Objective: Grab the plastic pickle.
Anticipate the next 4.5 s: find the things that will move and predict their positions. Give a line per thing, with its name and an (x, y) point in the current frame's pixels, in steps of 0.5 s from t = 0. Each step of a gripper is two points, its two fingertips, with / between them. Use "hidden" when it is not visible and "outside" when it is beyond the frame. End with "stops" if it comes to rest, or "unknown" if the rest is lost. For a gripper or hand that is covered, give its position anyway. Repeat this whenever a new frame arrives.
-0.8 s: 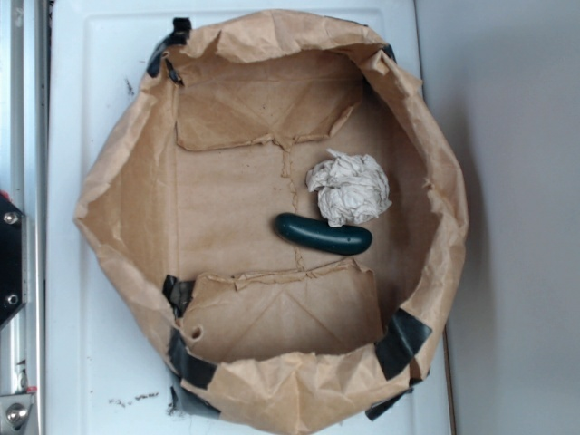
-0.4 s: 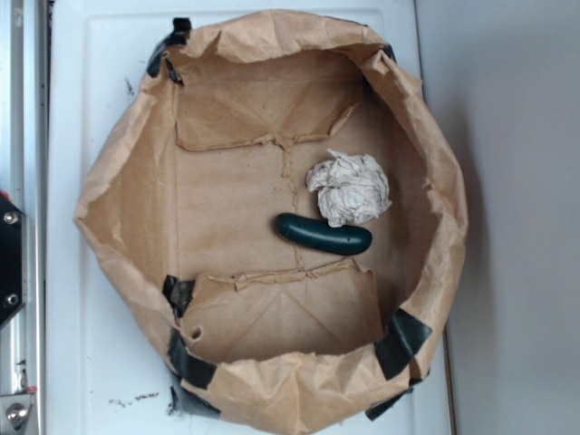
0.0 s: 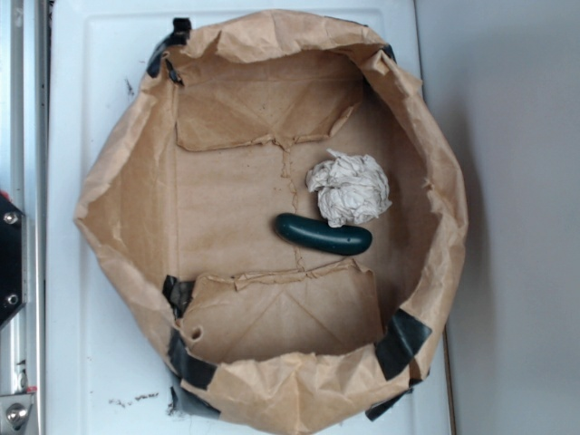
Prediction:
crumpled white paper ball: (350, 188) (350, 188) (350, 188) (350, 188) (350, 188) (350, 188) hidden hidden (362, 188) (360, 188)
black robot gripper: outside (113, 177)/(86, 295) (192, 168)/(165, 282) (251, 160)/(226, 270) (287, 143)/(262, 247) (321, 138)/(298, 237) (337, 179)/(316, 268) (337, 194)/(319, 271) (329, 220)/(317, 268) (268, 220)/(259, 258)

